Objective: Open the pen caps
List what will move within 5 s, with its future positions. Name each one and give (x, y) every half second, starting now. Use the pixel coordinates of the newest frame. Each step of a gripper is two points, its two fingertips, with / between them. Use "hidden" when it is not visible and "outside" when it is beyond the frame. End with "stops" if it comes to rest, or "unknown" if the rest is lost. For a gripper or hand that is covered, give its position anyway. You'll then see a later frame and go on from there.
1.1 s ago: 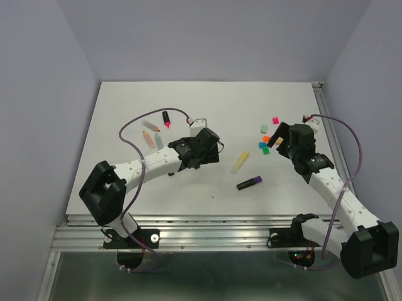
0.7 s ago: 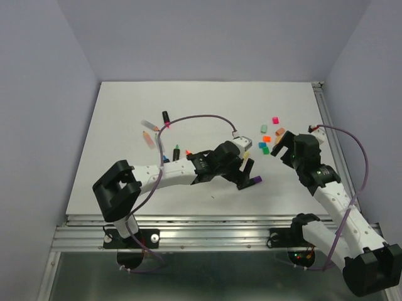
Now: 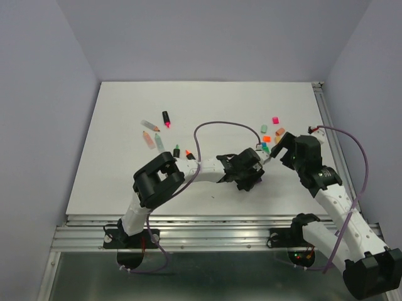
yellow highlighter body: hidden (238, 164) hidden hidden hidden hidden hidden (230, 167) (214, 174) stops
yellow highlighter cap: hidden (244, 155) hidden hidden (244, 155) hidden hidden (233, 157) (217, 164) stops
black highlighter with purple cap: (249, 183) (280, 203) (313, 220) (313, 220) (313, 220) (313, 220) (313, 220) (313, 220) (313, 220) hidden hidden
robot's left gripper: (245, 180)/(253, 187) (253, 182)/(253, 182) (238, 182)/(238, 182) (231, 171)/(249, 181) (227, 153)/(244, 163) (238, 159)/(243, 164) (235, 166)/(239, 169) (223, 168)/(228, 171) (213, 173)/(218, 175) stops
robot's right gripper: (273, 148)/(292, 159) (274, 145)/(293, 156) (271, 149)/(290, 159) (270, 153)/(288, 164) (270, 154)/(288, 165) (270, 154)/(289, 165) (269, 154)/(288, 164) (251, 154)/(265, 160) (224, 160)/(236, 160) (209, 161)/(219, 161) (209, 158)/(213, 158)

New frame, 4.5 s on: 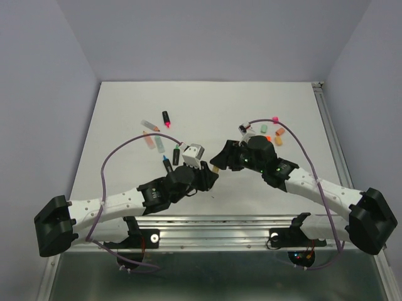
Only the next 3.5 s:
yellow highlighter body: (214, 174) (213, 173) (214, 186) (216, 206) hidden hidden (185, 158) (185, 158)
yellow highlighter cap: (217, 164) (215, 163) (222, 141) (241, 116) (252, 131) (257, 138) stops
robot's left gripper: (212, 173)/(217, 174) (211, 171)/(216, 172) (211, 170)/(216, 169) (213, 203)/(218, 203) (190, 168)/(196, 166) (174, 152)/(179, 149) (170, 152)/(181, 147) (155, 148)/(174, 138)
robot's right gripper: (209, 161)/(219, 161) (209, 158)/(213, 158) (208, 149)/(212, 149) (234, 104)/(238, 106) (254, 127)/(258, 129) (256, 136)/(261, 138) (252, 130)/(267, 136) (259, 127)/(278, 135)

